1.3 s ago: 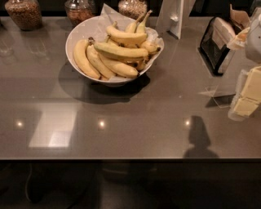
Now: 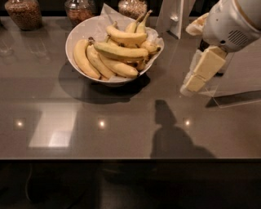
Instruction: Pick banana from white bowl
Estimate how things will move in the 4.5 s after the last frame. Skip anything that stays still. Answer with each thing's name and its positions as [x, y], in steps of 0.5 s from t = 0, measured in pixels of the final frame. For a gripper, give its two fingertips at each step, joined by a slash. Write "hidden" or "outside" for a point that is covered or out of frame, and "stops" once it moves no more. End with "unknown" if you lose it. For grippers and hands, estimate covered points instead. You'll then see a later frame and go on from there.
greenish-yellow banana: [119, 52] [119, 52] [119, 52] [119, 52] [119, 52] [119, 52] [120, 52] [121, 52] [124, 49] [127, 47]
robot gripper: [185, 93]/[188, 31] [157, 86]/[160, 29] [140, 80]/[143, 31] [131, 72]/[132, 35] [128, 65]/[129, 42] [125, 65]/[125, 44] [123, 63]/[124, 45] [123, 61]/[124, 46] [126, 59]/[126, 43] [130, 56]/[129, 41]

